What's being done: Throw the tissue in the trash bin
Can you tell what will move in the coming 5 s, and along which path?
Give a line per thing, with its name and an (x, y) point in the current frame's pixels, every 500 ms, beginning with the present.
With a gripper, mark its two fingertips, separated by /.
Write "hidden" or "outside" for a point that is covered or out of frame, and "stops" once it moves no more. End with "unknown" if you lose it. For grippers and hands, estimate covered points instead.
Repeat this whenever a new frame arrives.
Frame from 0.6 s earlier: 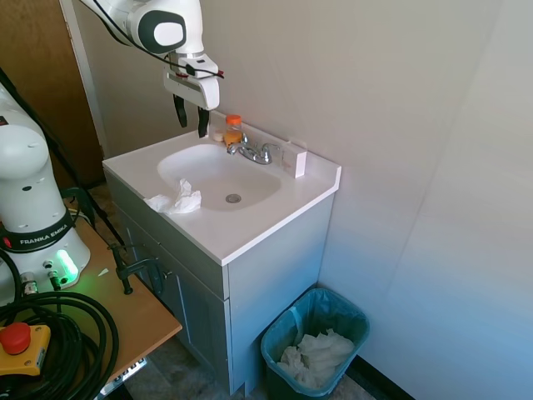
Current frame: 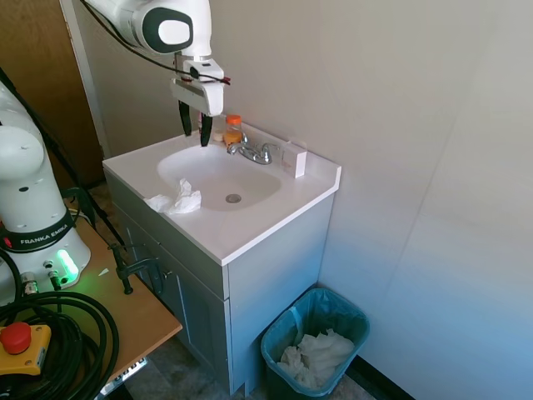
crumpled white tissue: (176, 199) (176, 199) (176, 199) (175, 199) (175, 198) (176, 195) (190, 178) (241, 160) (292, 192) (317, 226) (317, 231)
robot gripper with black fingers: (188, 136)/(204, 147) (183, 157)/(199, 169) (178, 179)/(194, 192) (177, 188)/(192, 200) (180, 189)/(191, 199) (185, 191)/(190, 195) (200, 174)/(203, 178) (251, 155)/(254, 159) (303, 189)/(304, 193) (328, 226)/(329, 230) (327, 229)/(328, 235)

